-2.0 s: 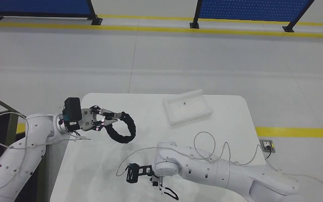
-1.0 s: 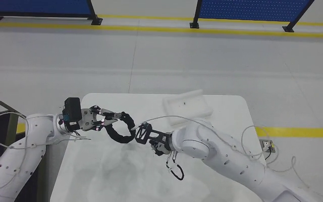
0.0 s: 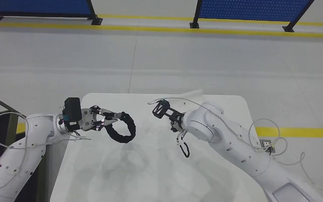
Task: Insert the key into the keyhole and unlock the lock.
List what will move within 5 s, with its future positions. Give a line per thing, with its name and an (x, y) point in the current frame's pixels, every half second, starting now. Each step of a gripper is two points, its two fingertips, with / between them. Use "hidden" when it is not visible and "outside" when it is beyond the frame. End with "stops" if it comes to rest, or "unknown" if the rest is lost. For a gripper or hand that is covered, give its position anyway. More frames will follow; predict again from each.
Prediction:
right gripper: (175, 124)/(173, 129) (175, 105)/(176, 112) (183, 98)/(185, 104) (185, 98)/(188, 103) stops

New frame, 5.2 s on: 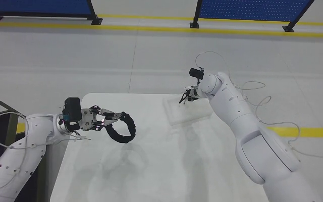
right gripper: (187, 97)/(190, 102) (187, 96)/(190, 101) (187, 97)/(190, 102) (186, 99)/(188, 103) (185, 100)/(187, 104) (184, 102)/(185, 105) stops

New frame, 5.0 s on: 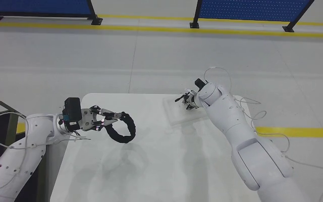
black chain lock: (120, 128) (120, 128) (120, 128) (120, 128) (120, 128) (120, 128) (125, 129) (140, 136) (143, 136) (143, 139) (149, 139)
metal key with ring: (185, 104) (184, 104) (188, 102) (183, 110) (177, 118) (176, 119) (173, 122) (169, 128) (169, 133) stops
left gripper: (117, 114)/(118, 120) (117, 114)/(118, 120) (117, 114)/(118, 120) (117, 114)/(118, 120) (117, 114)/(118, 120) (117, 114)/(118, 120) (123, 117)/(125, 123) (140, 124)/(140, 130) (144, 127)/(143, 133) (146, 126)/(145, 132) (152, 126)/(152, 132)
right gripper: (183, 103)/(184, 105) (183, 104)/(184, 105) (188, 100)/(189, 103) (183, 109)/(184, 111) (179, 117)/(179, 119) (178, 118)/(179, 120) (176, 121)/(176, 123) (171, 127)/(171, 129) (172, 132)/(172, 134) (172, 132)/(171, 134) (169, 133)/(168, 135)

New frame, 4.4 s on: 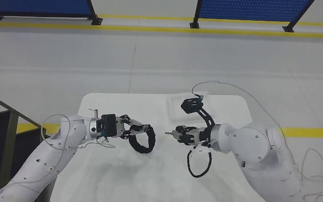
black chain lock: (142, 139) (148, 139) (153, 139) (153, 139) stops
metal key with ring: (170, 133) (167, 133) (166, 133) (166, 133) (165, 133) (165, 133) (165, 133) (164, 133) (163, 133) (162, 133) (164, 133)
left gripper: (144, 126)/(144, 132) (151, 126)/(151, 132) (157, 126)/(157, 132) (158, 127)/(157, 133) (158, 127)/(157, 133) (158, 127)/(157, 133) (158, 127)/(157, 133) (158, 127)/(157, 133) (158, 128)/(157, 134) stops
right gripper: (172, 132)/(172, 134) (169, 133)/(169, 135) (167, 133)/(167, 135) (167, 133)/(167, 135) (167, 133)/(166, 135) (166, 133)/(166, 135) (166, 133)/(165, 135) (165, 133)/(164, 135) (163, 132)/(162, 135) (160, 131)/(160, 134) (166, 123)/(159, 143)

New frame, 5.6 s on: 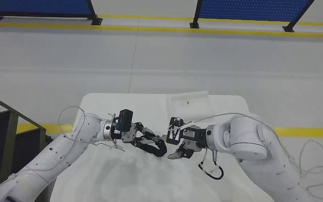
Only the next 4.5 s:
black chain lock: (151, 145) (146, 140) (147, 144) (149, 146) (149, 147) (154, 149) (155, 150) (152, 148) stops
metal key with ring: (164, 137) (160, 129) (163, 133) (166, 136) (165, 138) (166, 134) (164, 130) (160, 130) (161, 139) (161, 138)
left gripper: (155, 135)/(154, 141) (152, 126)/(151, 133) (153, 129)/(152, 136) (156, 132)/(155, 139) (157, 133)/(156, 140) (158, 132)/(157, 140) (154, 128)/(153, 136) (148, 120)/(149, 130) (146, 92)/(145, 119) (134, 54)/(133, 90)
right gripper: (171, 123)/(168, 157) (171, 123)/(167, 157) (171, 116)/(175, 148) (163, 130)/(167, 149) (162, 135)/(164, 142) (165, 130)/(165, 135) (172, 119)/(166, 136) (178, 106)/(167, 138) (181, 85)/(169, 114) (184, 68)/(171, 91)

